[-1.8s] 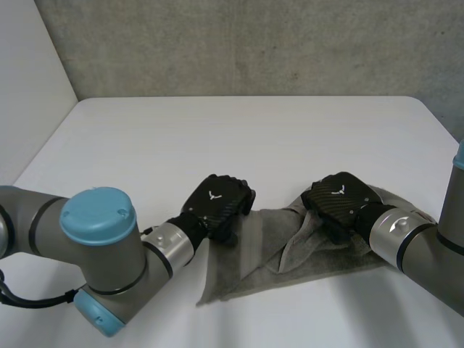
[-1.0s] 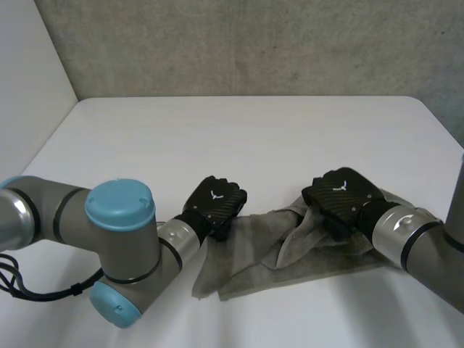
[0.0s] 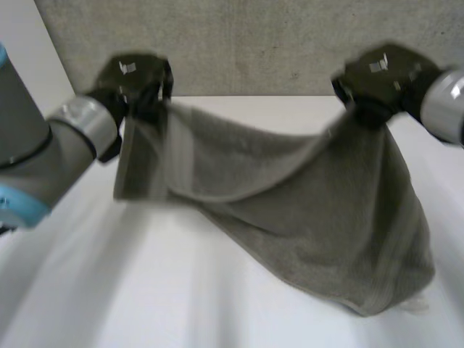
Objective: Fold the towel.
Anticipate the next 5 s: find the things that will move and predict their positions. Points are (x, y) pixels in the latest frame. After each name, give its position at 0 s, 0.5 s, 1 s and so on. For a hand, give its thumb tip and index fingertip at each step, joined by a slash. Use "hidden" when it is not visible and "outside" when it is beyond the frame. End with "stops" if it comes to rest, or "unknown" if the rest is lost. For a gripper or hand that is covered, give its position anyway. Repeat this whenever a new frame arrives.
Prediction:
gray towel: (304, 201) (250, 192) (234, 192) (241, 203) (243, 210) (243, 210) (243, 210) (243, 210) (244, 196) (249, 164) (254, 131)
left robot hand: (158, 115)/(167, 98) (141, 157)/(149, 140) (135, 170)/(141, 153) (136, 180)/(142, 154) (165, 232)/(179, 201) (186, 258)/(204, 232) (188, 257)/(204, 234) (188, 258)/(203, 238) (180, 230)/(193, 212) (162, 158)/(173, 140) (144, 87)/(153, 69)
right robot hand: (362, 117)/(344, 100) (336, 159)/(312, 137) (332, 173)/(311, 152) (336, 184)/(319, 164) (336, 194)/(319, 174) (333, 197)/(316, 178) (331, 200)/(314, 180) (331, 200)/(314, 181) (331, 201)/(315, 181) outside outside

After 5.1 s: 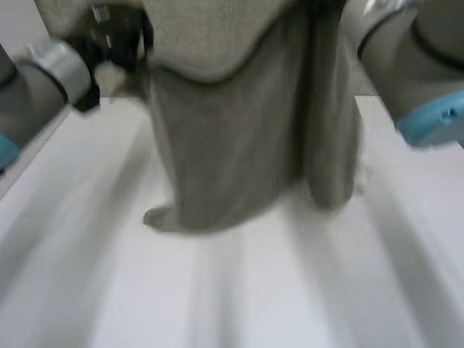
gray towel: (255, 125) (223, 163) (207, 191) (212, 199) (212, 197) (212, 196) (218, 194) (248, 183) (270, 164) (249, 84) (239, 143)
left robot hand: (140, 72)/(149, 54) (128, 169)/(141, 154) (120, 229)/(135, 215) (117, 228)/(132, 214) (115, 220)/(129, 205) (113, 220)/(128, 205) (110, 215)/(124, 201) (97, 192)/(107, 180) (77, 132)/(85, 119) outside (99, 150)/(108, 141)
right robot hand: outside outside (299, 231)/(267, 198) (285, 211)/(241, 167) (274, 215)/(236, 190) (262, 209)/(239, 194) (284, 192)/(262, 176) (377, 138)/(359, 118) (439, 81)/(428, 57) outside (386, 163)/(372, 149)

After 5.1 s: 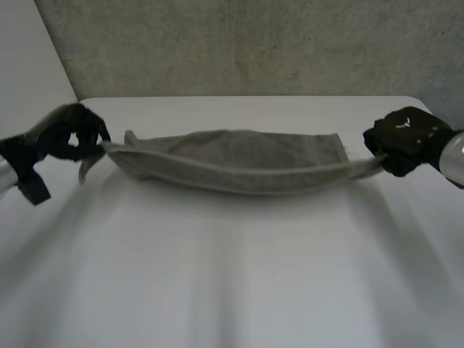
gray towel: (238, 162) (243, 167) (248, 171) (249, 165) (238, 122) (247, 126) (249, 136) (249, 151) (242, 136) (237, 115) (236, 168)
left robot hand: (99, 150)/(108, 141) (101, 143)/(109, 133) (102, 136)/(110, 126) (100, 122)/(107, 112) (63, 45)/(71, 31) (73, 66)/(79, 53) (73, 107)/(81, 95) (72, 98)/(82, 86) (64, 64)/(74, 51) (70, 51)/(78, 37) (79, 160)/(89, 150)
right robot hand: (386, 163)/(372, 149) (389, 145)/(377, 130) (392, 126)/(383, 111) (400, 102)/(393, 86) (416, 31)/(414, 11) (398, 50)/(394, 29) (416, 85)/(412, 67) (433, 88)/(431, 71) (421, 87)/(418, 70) (391, 79)/(386, 60) (406, 137)/(399, 119)

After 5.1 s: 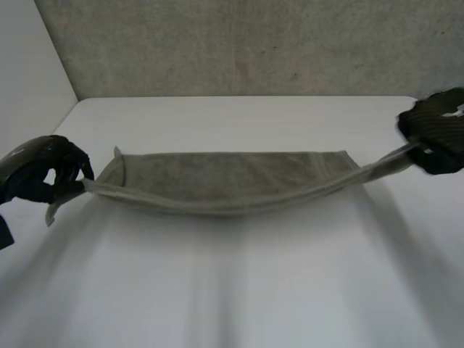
gray towel: (236, 182) (260, 194) (256, 202) (253, 207) (250, 208) (250, 208) (251, 208) (255, 210) (260, 211) (248, 214) (244, 215)
left robot hand: (81, 188)/(91, 179) (86, 193)/(96, 183) (117, 184)/(126, 175) (140, 180)/(150, 164) (134, 199)/(152, 153) (125, 225)/(147, 178) (122, 228)/(143, 182) (121, 226)/(141, 179) (120, 224)/(140, 177) (148, 227)/(177, 179) (169, 237)/(192, 192)
right robot hand: (412, 152)/(405, 135) (443, 146)/(441, 128) (414, 159)/(410, 140) (393, 170)/(387, 143) (398, 182)/(388, 127) (390, 233)/(374, 183) (374, 236)/(362, 202) (304, 211)/(289, 178) (233, 185)/(215, 154) (295, 242)/(273, 202) (325, 260)/(305, 223)

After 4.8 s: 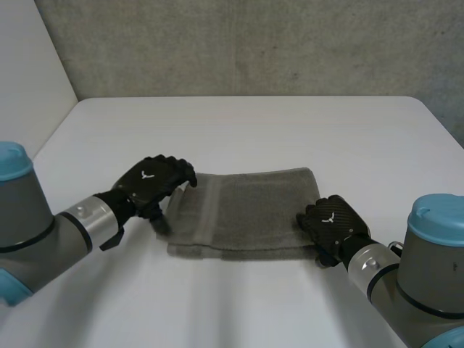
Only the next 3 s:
gray towel: (243, 215) (249, 216) (262, 221) (262, 227) stops
left robot hand: (166, 231)/(194, 185) (172, 243)/(191, 198) (174, 236)/(198, 187) (184, 204)/(203, 149) (205, 208)/(220, 155) (223, 225)/(238, 174) (215, 189)/(233, 129)
right robot hand: (322, 262)/(301, 223) (331, 258)/(312, 222) (335, 254)/(316, 220) (299, 246)/(273, 206) (284, 244)/(259, 195) (298, 233)/(282, 173) (307, 200)/(290, 133)

